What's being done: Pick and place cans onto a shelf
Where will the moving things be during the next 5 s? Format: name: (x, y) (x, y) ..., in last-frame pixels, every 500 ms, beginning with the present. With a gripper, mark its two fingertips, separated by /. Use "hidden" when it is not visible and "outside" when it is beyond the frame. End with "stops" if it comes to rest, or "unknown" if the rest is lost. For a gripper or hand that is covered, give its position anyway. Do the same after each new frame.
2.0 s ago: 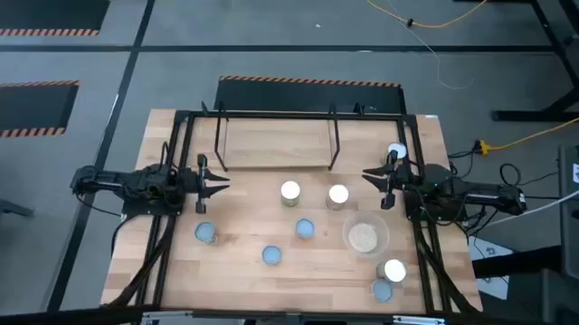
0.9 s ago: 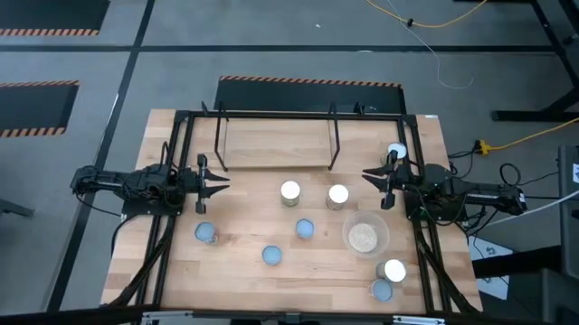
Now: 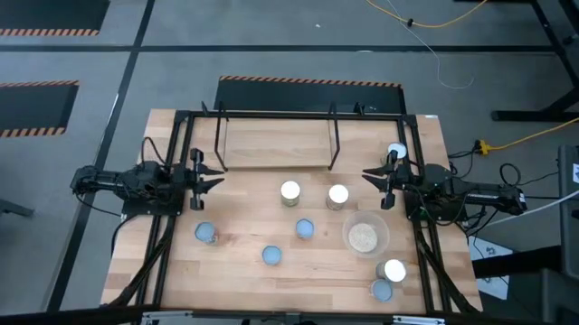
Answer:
robot's left gripper: (224, 173)/(224, 178) (211, 163)/(210, 168) (217, 152)/(216, 158) (230, 143)/(230, 149) (265, 132)/(267, 144) (283, 134)/(289, 142) (284, 162)/(290, 169) (284, 173)/(291, 180) (279, 180)/(285, 187) (281, 181)/(285, 186) (283, 183)/(283, 183)

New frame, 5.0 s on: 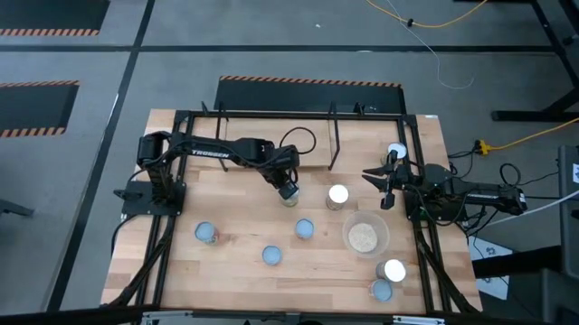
green-labelled can with silver lid: (289, 194) (288, 191) (291, 167) (265, 134) (251, 119) (247, 125) (244, 128) (244, 125) stops
robot's left gripper: (283, 183)/(283, 183) (287, 179)/(287, 179) (288, 152)/(288, 152) (259, 117)/(259, 117) (248, 104)/(248, 104) (243, 113)/(243, 113) (242, 115)/(242, 115) (243, 110)/(243, 112) (243, 109)/(244, 112) stops

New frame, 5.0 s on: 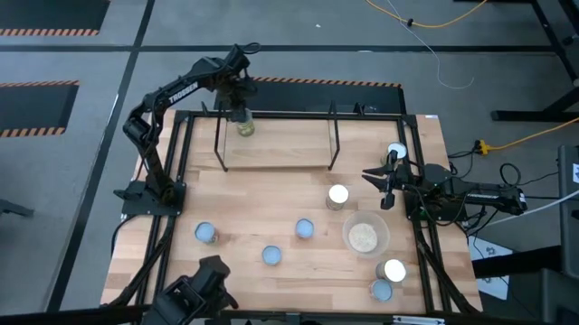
brown-labelled can with silver lid: (337, 197) (337, 197) (337, 197) (337, 197) (337, 197) (337, 197) (337, 197) (337, 197) (336, 198) (331, 196) (319, 189)
robot's left gripper: (245, 105)/(246, 109) (265, 109)/(265, 113) (286, 129)/(286, 133) (297, 167)/(296, 172) (297, 198)/(296, 203) (295, 208)/(294, 213) (295, 210)/(294, 215) (295, 210)/(294, 215) (293, 209)/(292, 214) (260, 187)/(259, 192) (248, 191)/(247, 195)
robot's right gripper: (362, 175)/(363, 171) (364, 172)/(365, 168) (380, 160)/(381, 155) (369, 161)/(369, 156) (349, 170)/(349, 166) (341, 184)/(341, 180) (340, 185)/(342, 181) (340, 189)/(341, 185) (340, 187)/(340, 186) (339, 188)/(339, 188) (329, 184)/(329, 184)

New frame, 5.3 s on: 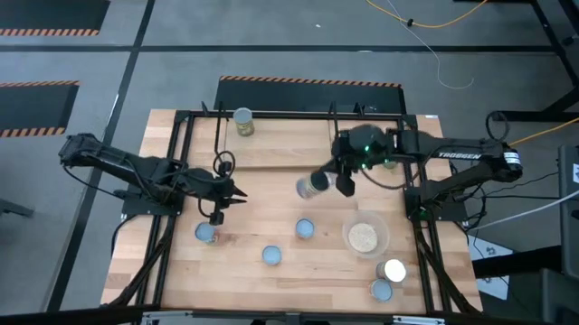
brown-labelled can with silver lid: (312, 185) (296, 156) (279, 128) (274, 119) stops
robot's right gripper: (320, 169)/(320, 169) (296, 116)/(296, 116) (275, 101)/(275, 101) (279, 106)/(279, 106) (279, 110)/(279, 110) (279, 113)/(279, 113) (278, 113)/(279, 112) (276, 110)/(276, 109) stops

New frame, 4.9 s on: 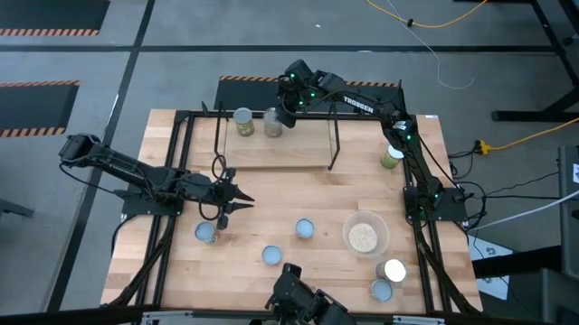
robot's right gripper: (275, 111)/(276, 108) (275, 111)/(276, 107) (275, 112)/(276, 108) (274, 115)/(275, 111) (275, 111)/(276, 107) (288, 105)/(290, 101) (330, 131)/(331, 126) (372, 151)/(375, 146) (390, 165)/(392, 160) (394, 160)/(396, 155) (394, 161)/(396, 156)

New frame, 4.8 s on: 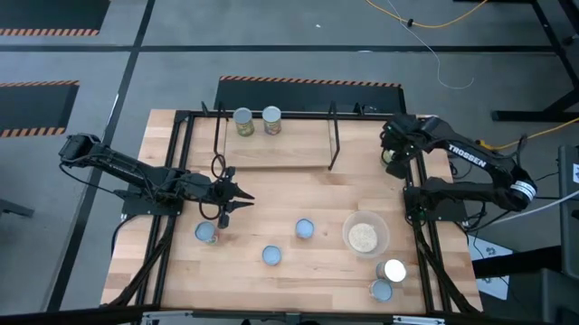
light green can with silver lid: (393, 155) (392, 154) (390, 152) (388, 148) (377, 131) (360, 106) (327, 93) (311, 111) (303, 120) (299, 123) (296, 125)
robot's right gripper: (396, 160)/(398, 155) (392, 159)/(394, 155) (392, 158)/(394, 154) (392, 156)/(392, 155) (385, 140)/(385, 139) (376, 108)/(376, 108) (335, 96)/(335, 96) (312, 115)/(312, 115) (305, 124)/(305, 124) (303, 126)/(303, 126) (301, 127)/(301, 127)

